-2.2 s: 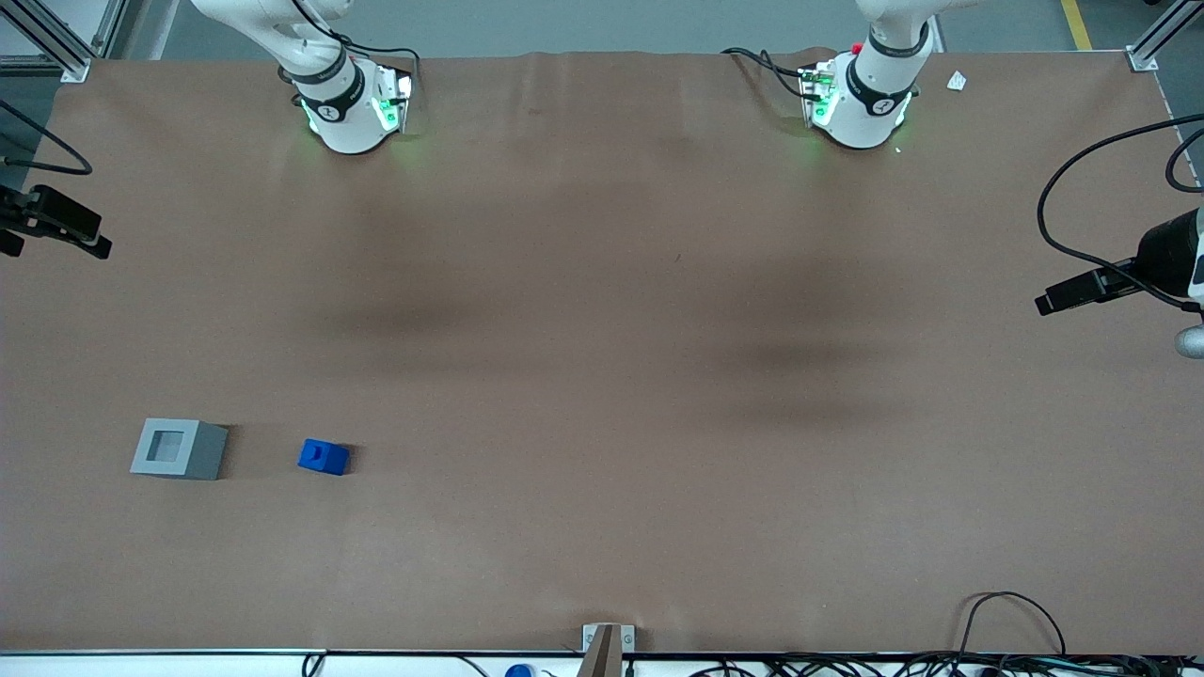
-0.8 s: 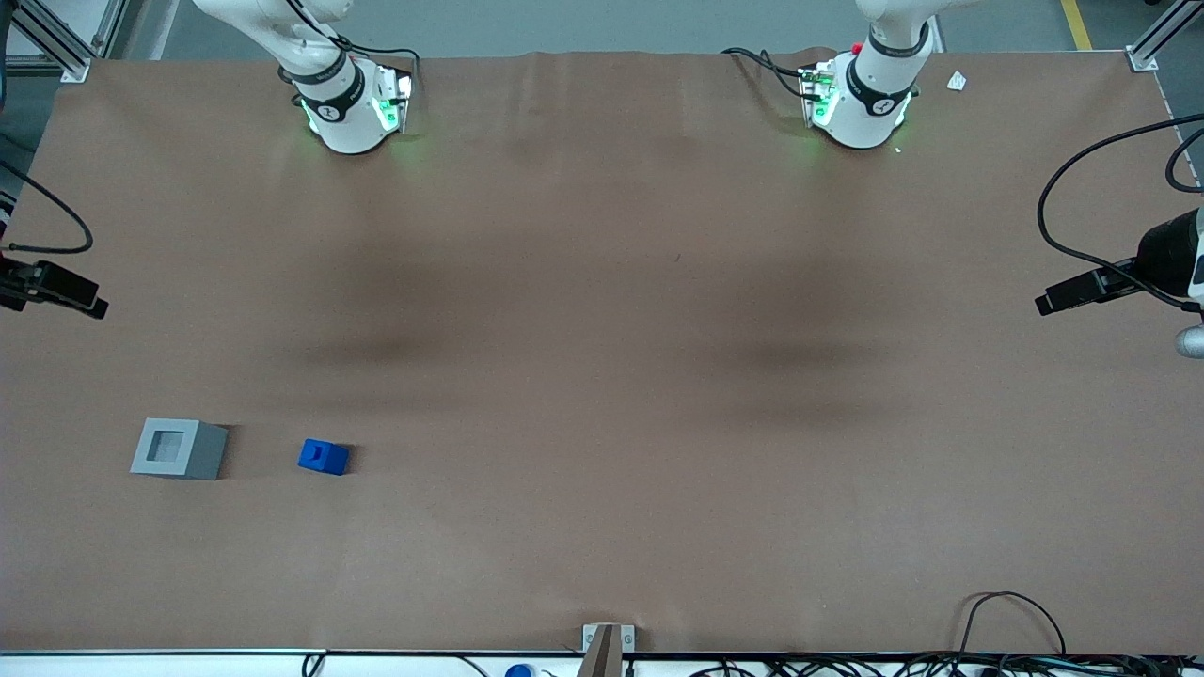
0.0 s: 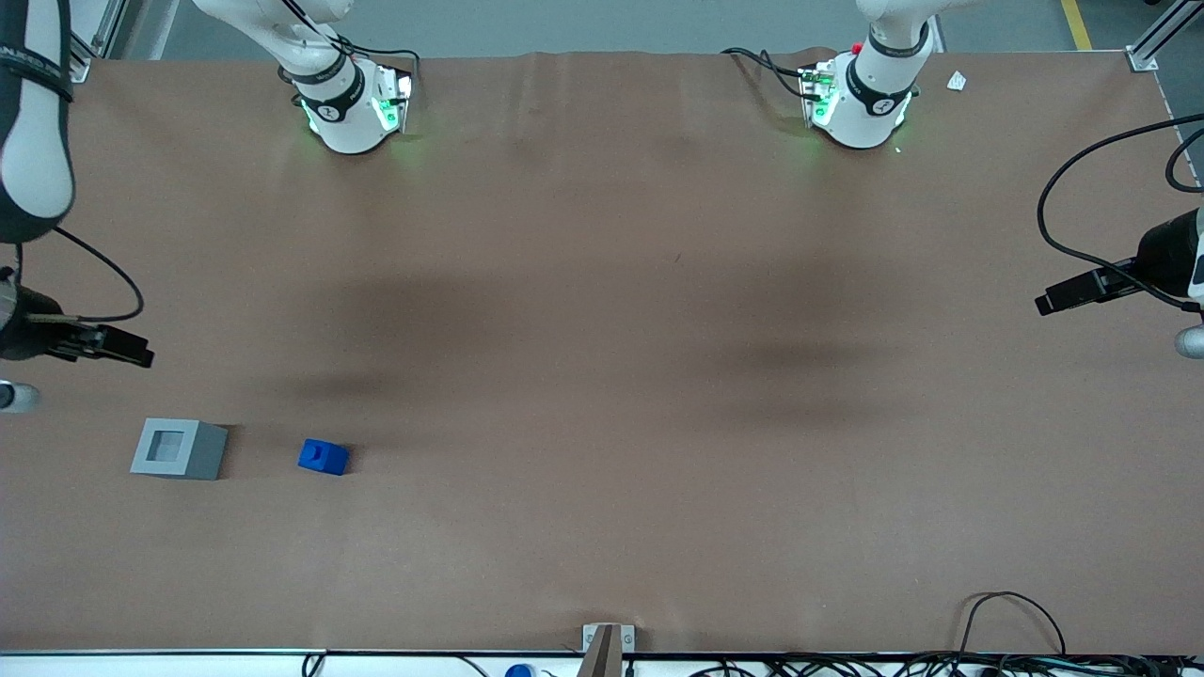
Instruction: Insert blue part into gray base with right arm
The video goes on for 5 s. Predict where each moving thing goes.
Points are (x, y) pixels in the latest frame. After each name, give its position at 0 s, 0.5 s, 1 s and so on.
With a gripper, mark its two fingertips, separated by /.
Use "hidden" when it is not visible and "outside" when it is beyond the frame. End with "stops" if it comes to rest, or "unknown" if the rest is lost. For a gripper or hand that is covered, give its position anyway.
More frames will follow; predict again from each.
blue part: (324, 457) (324, 457) (324, 457) (324, 457) (324, 457) (324, 457) (324, 457) (324, 457) (324, 457) (319, 456) (300, 454)
gripper: (85, 356)/(152, 362) (149, 396)/(210, 398) (207, 429)/(263, 431) (258, 443)/(311, 447) (287, 450)/(334, 463) (292, 449)/(339, 462) (293, 450)/(341, 460) (301, 452)/(336, 460) (306, 454)/(332, 459) stops

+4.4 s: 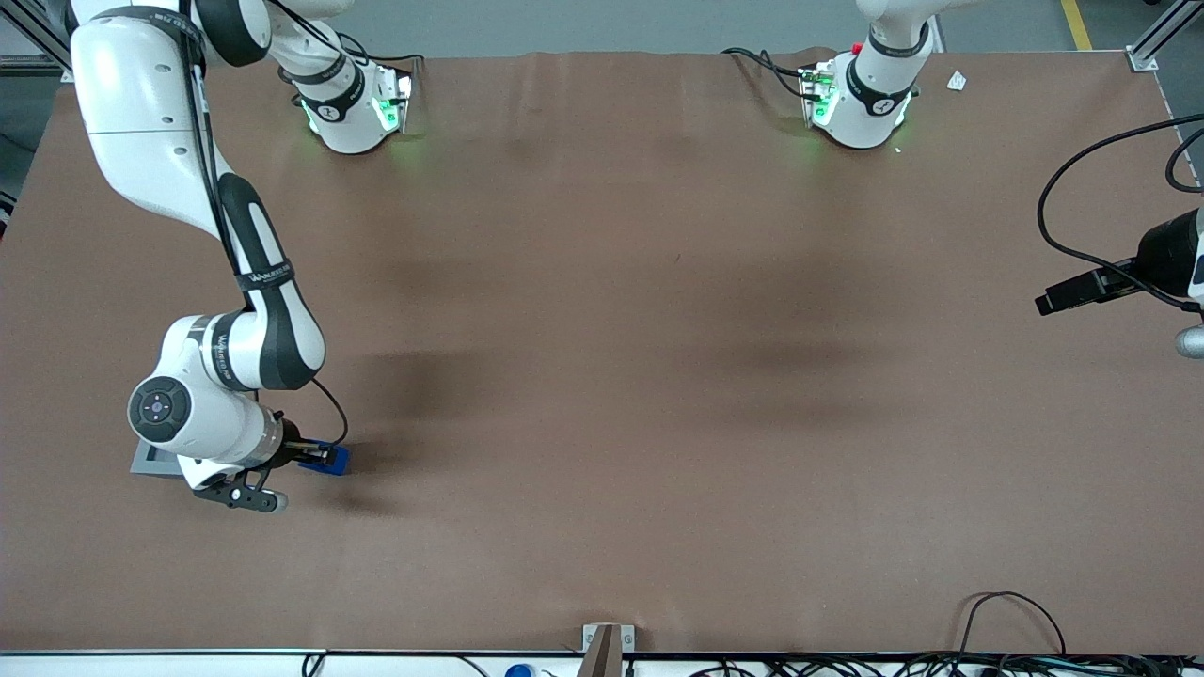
blue part: (324, 457) (304, 454) (284, 451) (222, 419) (181, 412) (192, 420) (186, 435) (175, 441) (164, 444) (151, 445) (149, 442)
gripper: (306, 454)/(332, 459) (302, 456)/(328, 461) (262, 447)/(290, 451) (196, 417)/(226, 419) (152, 408)/(181, 412) (167, 416)/(195, 420) (163, 434)/(192, 436) (149, 437)/(178, 439) (137, 439)/(166, 442) (127, 445)/(156, 447) (125, 438)/(154, 441)

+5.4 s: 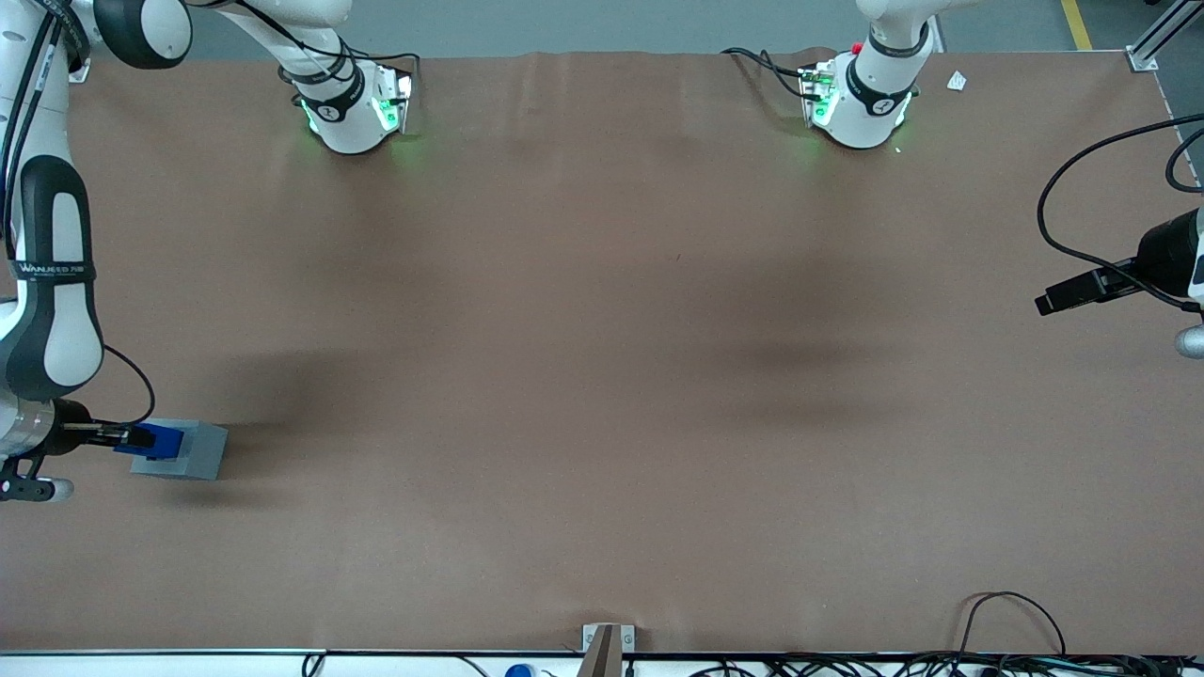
gripper: (126, 438)/(154, 441) (129, 439)/(157, 441) (129, 442)/(158, 445) (133, 444)/(161, 446) (130, 444)/(159, 447) (116, 444)/(164, 449) (107, 447)/(160, 452) (73, 430)/(129, 434) (40, 371)/(103, 372) (7, 281)/(77, 278) (28, 227)/(103, 228)

